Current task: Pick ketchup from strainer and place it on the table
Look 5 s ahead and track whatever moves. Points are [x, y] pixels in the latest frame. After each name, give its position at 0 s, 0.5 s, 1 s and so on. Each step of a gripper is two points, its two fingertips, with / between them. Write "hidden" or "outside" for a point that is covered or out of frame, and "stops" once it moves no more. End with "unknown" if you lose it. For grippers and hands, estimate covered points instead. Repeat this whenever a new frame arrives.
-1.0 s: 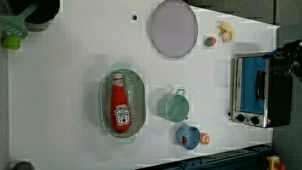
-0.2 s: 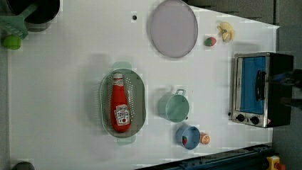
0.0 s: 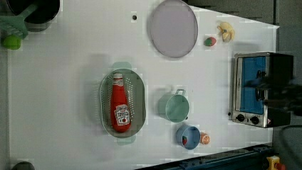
red ketchup bottle: [120, 104] [120, 104] [120, 104] [120, 104] [120, 104] [117, 103] [117, 102] [128, 102] [146, 92] [178, 73] [225, 54]
black robot gripper: [245, 84]/[263, 102] [175, 113]/[195, 119] [146, 127]/[160, 130] [128, 124]/[142, 127] [117, 120]/[133, 123] [110, 114]/[128, 117] [109, 114]/[127, 116] [118, 113]/[135, 116] [134, 103]/[152, 107] [165, 82]/[184, 87] [214, 59]/[231, 66]

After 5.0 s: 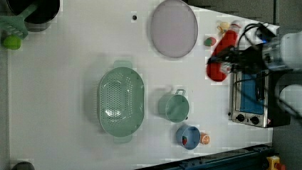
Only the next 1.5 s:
red ketchup bottle: [223, 54] [250, 58] [222, 70] [198, 81]
black robot gripper: [211, 59]/[228, 66] [240, 60]/[256, 68] [214, 72]/[227, 79] [191, 83]/[202, 89]

